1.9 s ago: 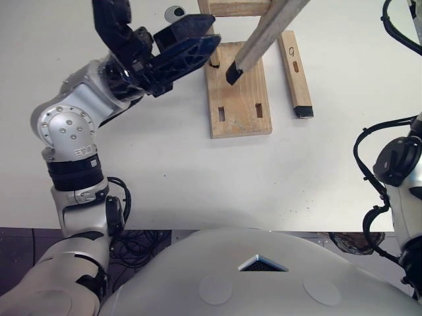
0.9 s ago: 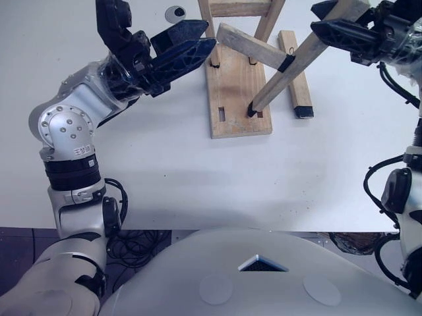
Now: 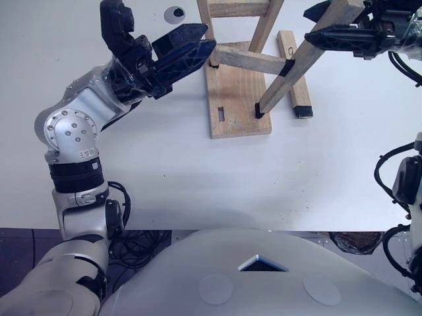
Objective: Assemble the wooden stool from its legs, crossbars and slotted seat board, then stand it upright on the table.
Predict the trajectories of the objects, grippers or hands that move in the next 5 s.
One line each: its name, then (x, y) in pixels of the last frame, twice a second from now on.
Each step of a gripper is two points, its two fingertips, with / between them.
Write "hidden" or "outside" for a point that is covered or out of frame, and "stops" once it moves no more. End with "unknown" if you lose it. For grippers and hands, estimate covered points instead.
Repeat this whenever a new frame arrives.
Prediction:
slotted wooden seat board: (238, 90) (235, 88) (235, 86) (228, 86) stops
wooden leg with attached crossbar: (293, 63) (288, 66) (280, 68) (269, 77) (269, 80) stops
wooden leg marked 9: (295, 74) (293, 74) (293, 74) (293, 72) (295, 73) (302, 72) hidden hidden (274, 3) hidden (172, 48)
left gripper: (216, 42)/(208, 26) (206, 28)/(198, 16) (198, 9)/(188, 3) (193, 4)/(183, 0) (171, 1)/(160, 0) (174, 0)/(160, 0) outside outside outside outside (162, 2)/(151, 0)
right gripper: (304, 36)/(303, 14) (297, 54)/(295, 28) (286, 62)/(284, 38) (277, 109)/(275, 85) (281, 105)/(298, 89) (295, 97)/(317, 89) outside outside (265, 37)/(279, 11) (269, 69)/(275, 26) (272, 65)/(275, 35)

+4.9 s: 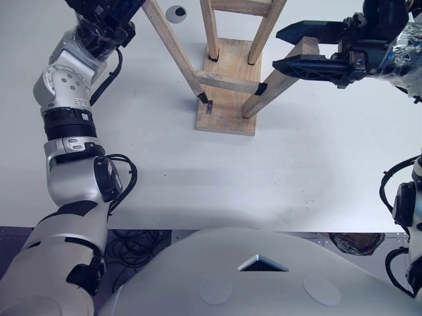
slotted wooden seat board: (229, 87) (229, 87) (232, 89) (232, 89) (231, 91) (229, 93) (235, 91) (237, 87) (238, 75) (239, 74) (243, 74)
H-shaped wooden leg pair: (240, 9) (239, 10) (245, 11) (246, 12) (243, 14) (239, 16) (241, 14) (245, 10) (233, 2) (233, 1) (240, 1)
wooden leg with attached crossbar: (272, 80) (272, 82) (273, 87) (273, 88) (272, 89) (272, 91) (282, 82) (286, 78) (290, 57) (291, 55) (297, 56)
wooden leg marked 9: (171, 46) (173, 54) (172, 57) (175, 58) (180, 62) (185, 68) (195, 76) (198, 71) (207, 57) (210, 57) (222, 57)
left gripper: (160, 0)/(148, 0) (168, 12)/(164, 1) (176, 41)/(174, 20) (184, 56)/(185, 31) (191, 66)/(193, 40) (198, 76)/(200, 50) (211, 85)/(212, 58) (214, 79)/(214, 52) (225, 61)/(221, 34) (228, 60)/(222, 35) (241, 62)/(236, 37)
right gripper: (272, 64)/(276, 35) (272, 67)/(275, 38) (273, 76)/(276, 44) (273, 78)/(276, 47) (273, 81)/(275, 49) (273, 84)/(275, 52) (271, 89)/(273, 54) outside (257, 13)/(274, 0) (241, 65)/(238, 46) (247, 66)/(243, 49)

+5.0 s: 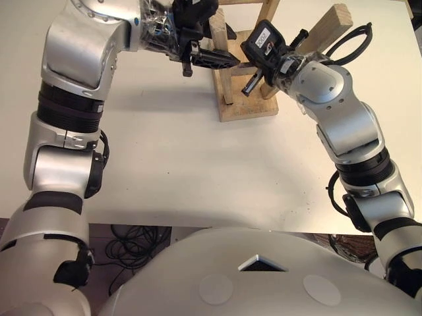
slotted wooden seat board: (243, 74) (237, 78) (238, 76) (243, 75) (254, 77) (265, 79) (264, 80) (257, 83) (233, 98) (223, 104) (225, 103)
H-shaped wooden leg pair: (240, 1) (225, 3) (227, 2) (245, 5) (285, 13) (326, 22) (324, 23) (317, 29) (288, 52) (278, 61) (276, 56)
wooden leg with attached crossbar: (297, 56) (294, 54) (297, 53) (290, 55) (271, 60) (252, 66) (249, 66) (235, 68) (183, 78) (163, 82) (167, 72)
wooden leg marked 9: (222, 57) (218, 64) (222, 62) (224, 54) (225, 39) (225, 23) (223, 23) (217, 24) (191, 30) (181, 33) (184, 37)
left gripper: (241, 62)/(236, 37) (236, 73)/(237, 34) (204, 44)/(198, 27) (179, 25)/(171, 22) (167, 19)/(159, 17) (154, 13)/(147, 13) (177, 52)/(170, 51) (192, 84)/(185, 81) (170, 92)/(162, 83) (171, 113)/(163, 101) (179, 113)/(173, 103)
right gripper: (247, 66)/(243, 49) (243, 66)/(235, 47) outside outside outside outside outside (311, 83)/(315, 79) (283, 108)/(286, 104) (267, 128)/(273, 115) (266, 119)/(273, 108)

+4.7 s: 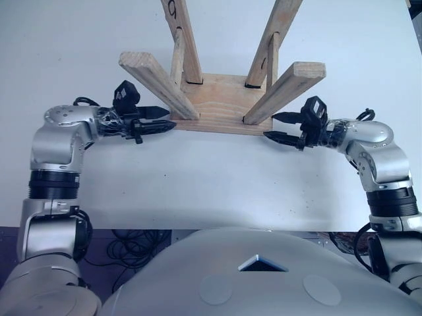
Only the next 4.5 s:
slotted wooden seat board: (224, 104) (225, 102) (227, 100) (229, 96) (231, 90) (233, 64) (235, 33) (237, 3) hidden hidden
H-shaped wooden leg pair: (278, 61) (275, 52) (271, 43) (271, 37) (277, 32) (278, 28) (277, 24) (276, 20) (267, 16) (268, 16)
wooden leg with attached crossbar: (164, 82) (169, 65) (175, 48) (182, 35) (190, 28) (191, 28) (190, 30) (189, 32) (185, 20) (186, 20)
wooden leg marked 9: (182, 33) (185, 41) (189, 48) (194, 53) (202, 53) (201, 39) (199, 21) (196, 3) stops
left gripper: (177, 124)/(170, 112) (181, 106)/(174, 97) (185, 87)/(179, 82) (185, 80)/(177, 71) (180, 88)/(165, 66) (173, 64)/(160, 47) (166, 32)/(156, 23) (158, 0)/(152, 0) outside (129, 0)/(119, 0)
right gripper: (263, 134)/(272, 117) (268, 110)/(274, 102) (272, 86)/(277, 88) (281, 82)/(286, 84) (295, 109)/(306, 95) (303, 82)/(313, 70) (310, 41)/(318, 35) (316, 0)/(322, 0) outside outside

